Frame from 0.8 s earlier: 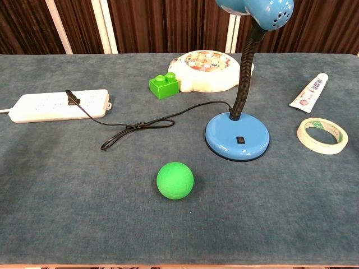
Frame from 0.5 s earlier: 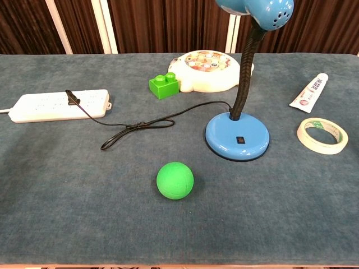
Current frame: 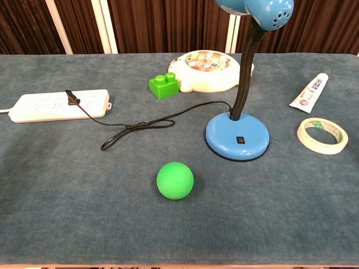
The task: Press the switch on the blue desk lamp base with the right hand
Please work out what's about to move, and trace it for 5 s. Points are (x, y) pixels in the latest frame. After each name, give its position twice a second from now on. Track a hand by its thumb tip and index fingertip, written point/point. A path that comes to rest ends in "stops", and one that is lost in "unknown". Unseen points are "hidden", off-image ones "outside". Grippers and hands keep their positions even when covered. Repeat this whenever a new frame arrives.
right robot hand: outside outside outside (296, 169)/(267, 129) (266, 172)/(242, 134) (264, 173)/(239, 137) (262, 175)/(238, 139) (264, 179)/(238, 141) (267, 182)/(239, 142) (281, 152)/(257, 113) outside

